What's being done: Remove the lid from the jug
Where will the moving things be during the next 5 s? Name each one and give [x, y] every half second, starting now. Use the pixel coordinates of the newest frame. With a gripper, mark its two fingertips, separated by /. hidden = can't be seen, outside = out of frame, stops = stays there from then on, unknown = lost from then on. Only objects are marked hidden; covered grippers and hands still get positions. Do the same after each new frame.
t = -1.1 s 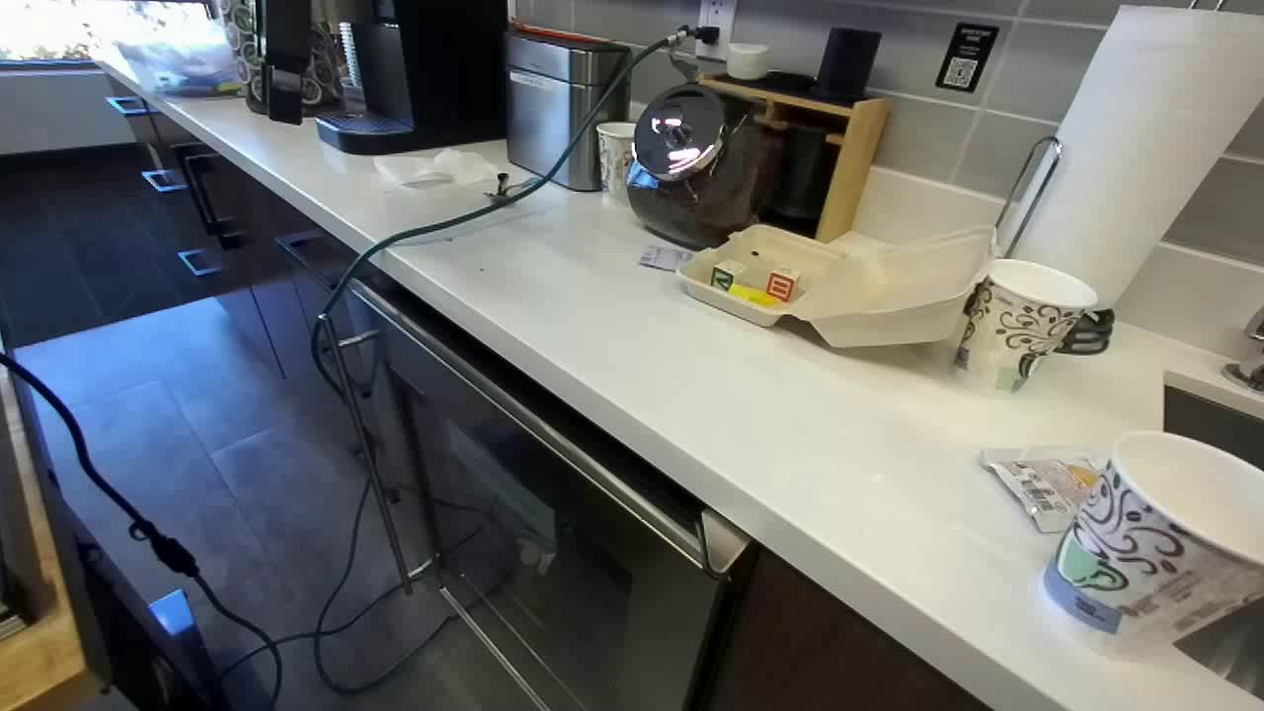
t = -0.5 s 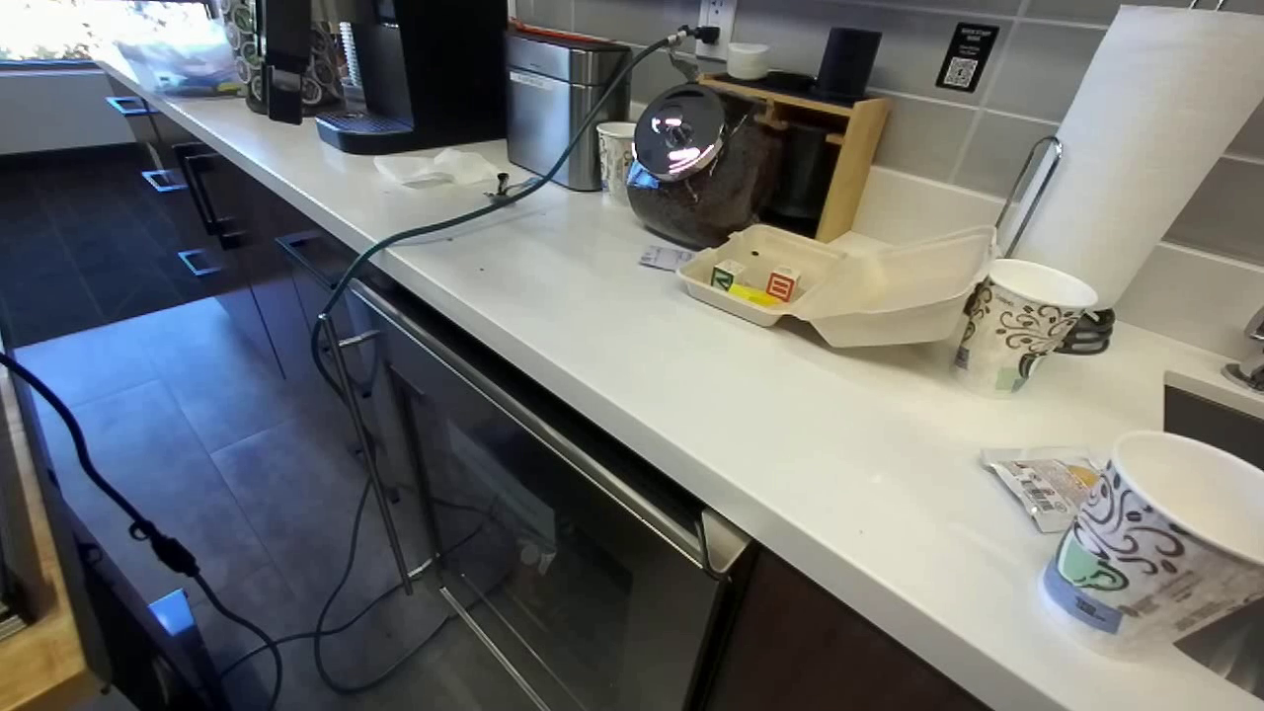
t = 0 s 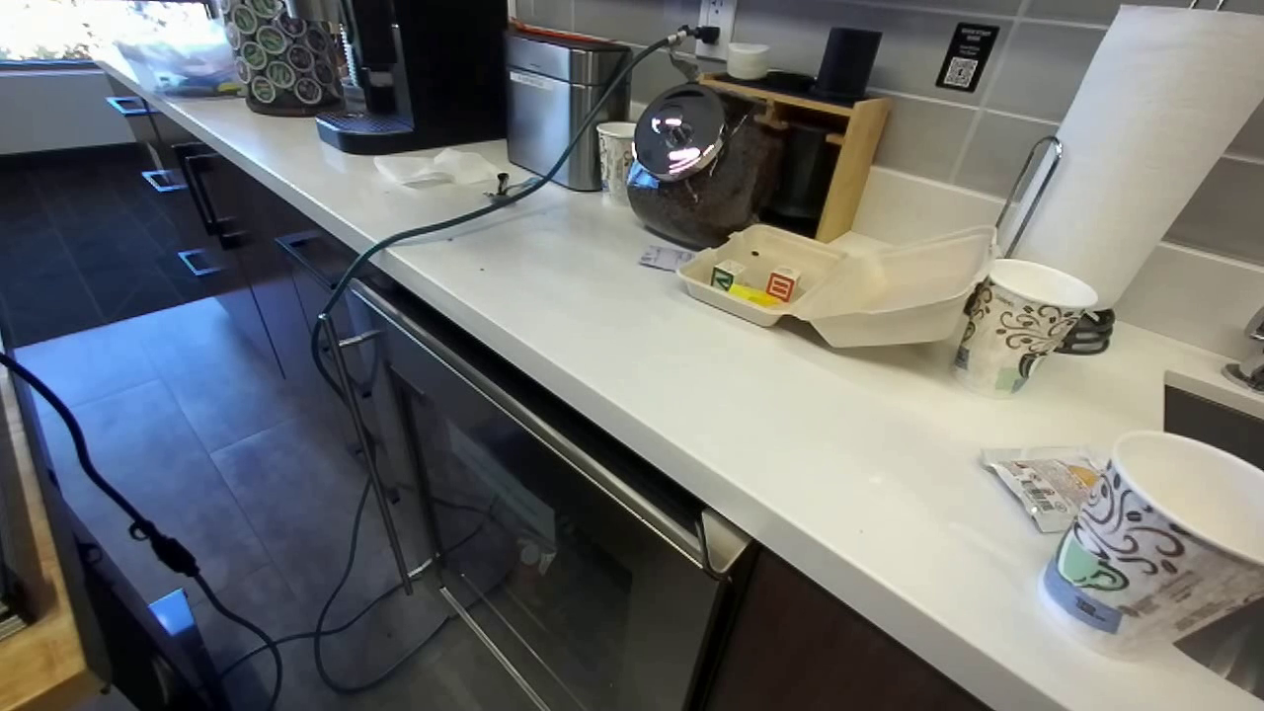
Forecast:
gripper: [388, 113]/[374, 88] [571, 100]/[543, 73] [602, 100]/[570, 75] [657, 115]/[622, 94] [671, 123]/[631, 97] [687, 137]/[642, 105] [680, 121]/[638, 91] [680, 125]/[643, 98] [678, 135]/[655, 116] [678, 135]/[660, 120] [687, 119]/[669, 103]

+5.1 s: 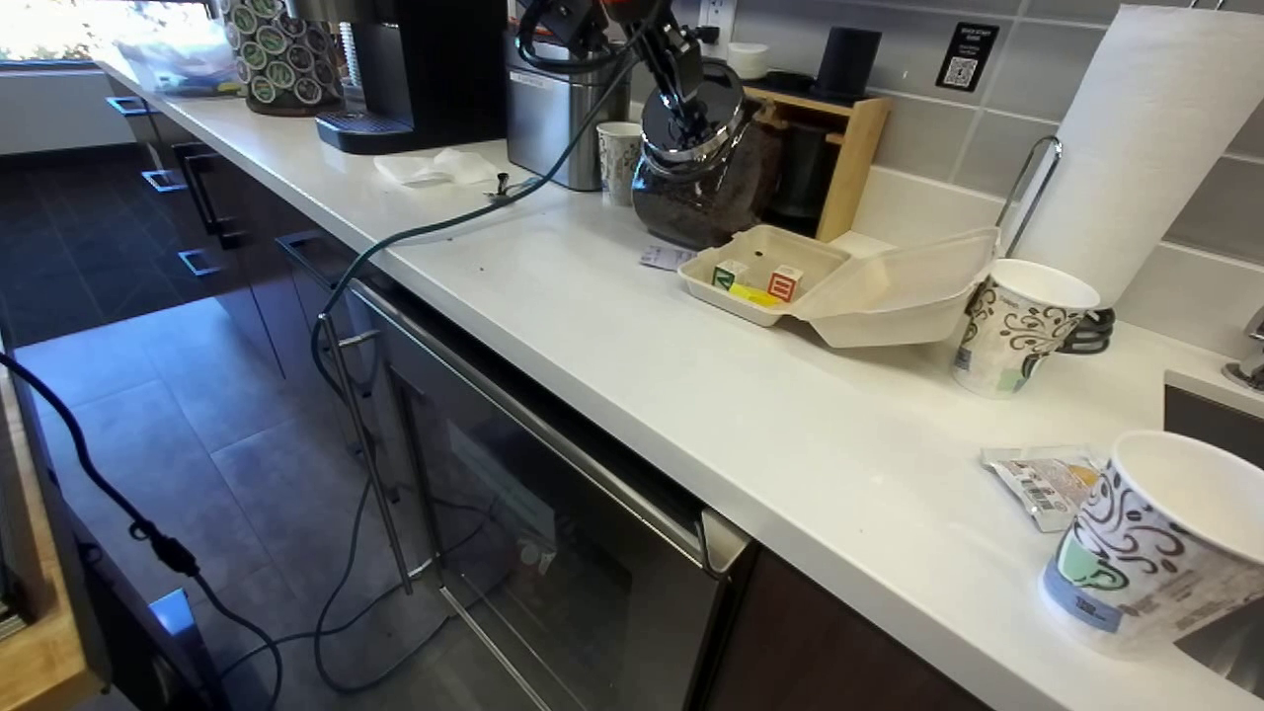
round chrome jug lid: [693, 111] [717, 103] [713, 172] [730, 172] [739, 198] [734, 233] [721, 271] [700, 279] [687, 284] stops
gripper: [690, 112]/[672, 96] [714, 94]/[694, 82] [709, 161]/[689, 153] [718, 158]/[701, 158] [729, 183]/[715, 184] [729, 205]/[719, 207] [739, 215]/[730, 218] [761, 155]/[746, 160] [757, 80]/[725, 75] [747, 88]/[713, 80] [764, 154]/[734, 135]

